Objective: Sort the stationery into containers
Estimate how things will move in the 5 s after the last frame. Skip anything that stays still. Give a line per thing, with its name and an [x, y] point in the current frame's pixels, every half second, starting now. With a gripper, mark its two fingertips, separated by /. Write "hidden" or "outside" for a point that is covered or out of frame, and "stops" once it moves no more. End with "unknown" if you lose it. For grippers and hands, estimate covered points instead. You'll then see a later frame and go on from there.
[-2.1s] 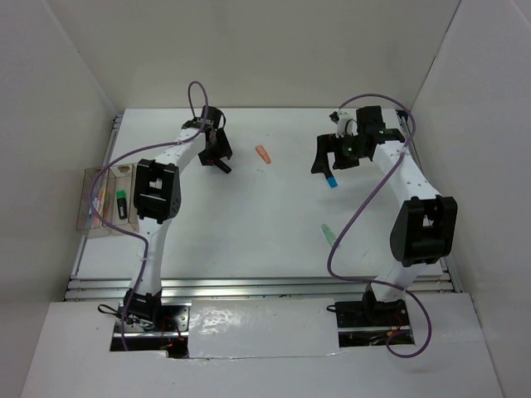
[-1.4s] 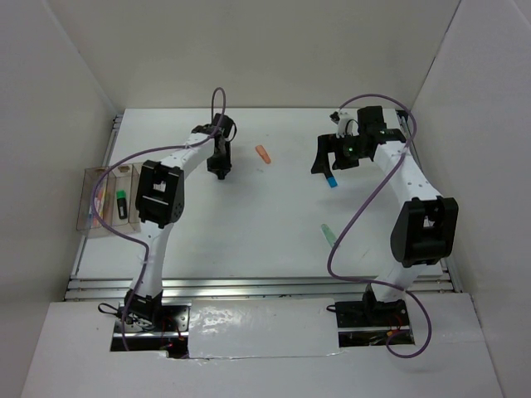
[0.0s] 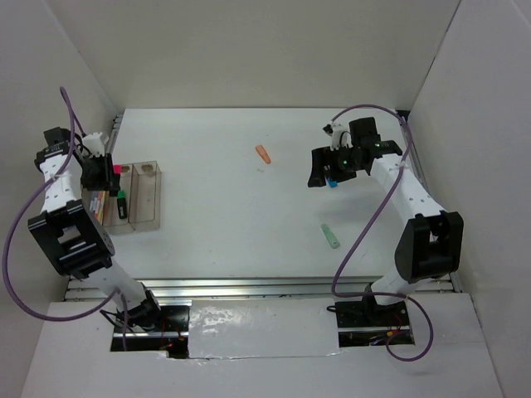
black highlighter with pink cap: [116, 178] [121, 193] [127, 200] [127, 200] [127, 200] hidden [127, 200] stops
black highlighter with blue cap: [329, 175] [329, 175] [329, 175] [329, 175] [329, 175] [300, 189] [261, 216] [256, 222] [251, 224] [150, 170] [115, 179]
robot's left gripper: [111, 188]/[119, 188] [106, 194]/[120, 192] [105, 175]/[129, 174] [119, 144]/[144, 151] [136, 142]/[160, 157] [216, 177]/[222, 205] [256, 212]/[250, 229] [260, 221]/[254, 234] [255, 224]/[252, 229] [158, 160]/[163, 163] [110, 176]/[116, 176]
robot's right gripper: [309, 184]/[329, 179] [316, 187]/[339, 183] [325, 172]/[347, 169] [320, 173]/[336, 171] [323, 172]/[330, 171] [292, 181]/[299, 180] [251, 211]/[254, 211] [244, 217]/[248, 218] [243, 217]/[252, 217] [298, 184]/[316, 184] [313, 200]/[334, 198]

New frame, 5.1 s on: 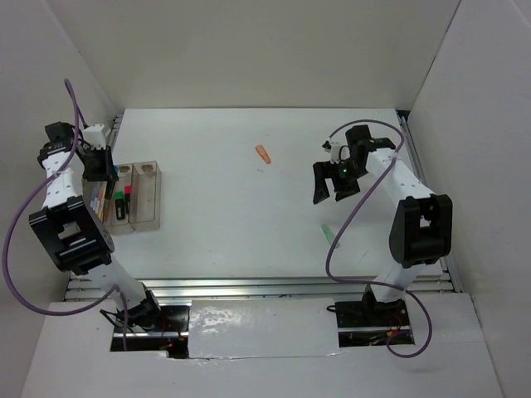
black highlighter with blue cap: [112, 182] [119, 194] [123, 199] [123, 199] hidden [123, 199] [123, 199] hidden [123, 199] [123, 199] hidden
pale green mini highlighter: [330, 236] [330, 236] [330, 236] [319, 226] [284, 197] [253, 178] [232, 174] [178, 173] [145, 190] [142, 197] hidden
robot's left gripper: [112, 178]/[117, 178] [111, 185]/[125, 183] [135, 143]/[153, 149] [155, 152]/[174, 161] [231, 187]/[243, 197] [248, 183]/[260, 189] [244, 178]/[245, 179] [156, 172]/[158, 171] [141, 193]/[144, 192] [166, 168]/[186, 169] [230, 153]/[254, 156]
robot's right gripper: [315, 202]/[336, 199] [325, 212]/[344, 208] [318, 239]/[332, 232] [326, 238]/[331, 236] [275, 179]/[279, 178] [250, 177]/[255, 178] [245, 173]/[254, 175] [286, 145]/[303, 155] [292, 149]/[309, 158] [293, 152]/[311, 161] [308, 155]/[326, 164]

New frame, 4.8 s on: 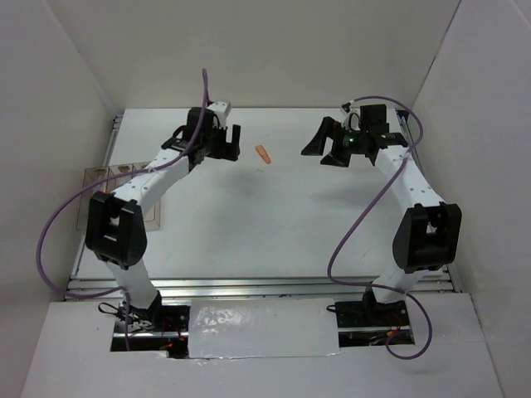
orange mini highlighter: [263, 154] [263, 154] [263, 154] hidden [211, 163] [168, 149] [143, 165] [138, 188] [140, 198] [147, 205] [150, 207]
robot's left gripper: [214, 147]/[238, 151] [251, 152]/[275, 154] [248, 157]/[271, 157] [247, 154]/[260, 154] [226, 156]/[232, 155] [180, 135]/[188, 135] [140, 183]/[147, 183] [132, 196]/[139, 195] [132, 197]/[146, 194] [151, 148]/[176, 153] [180, 172]/[204, 181]
robot's right gripper: [303, 152]/[321, 161] [313, 155]/[331, 165] [319, 156]/[337, 167] [321, 157]/[337, 169] [321, 158]/[336, 170] [310, 170]/[328, 176] [307, 178]/[327, 182] [307, 179]/[327, 182] [307, 180]/[327, 183] [309, 180]/[330, 182] [337, 197]/[364, 192]

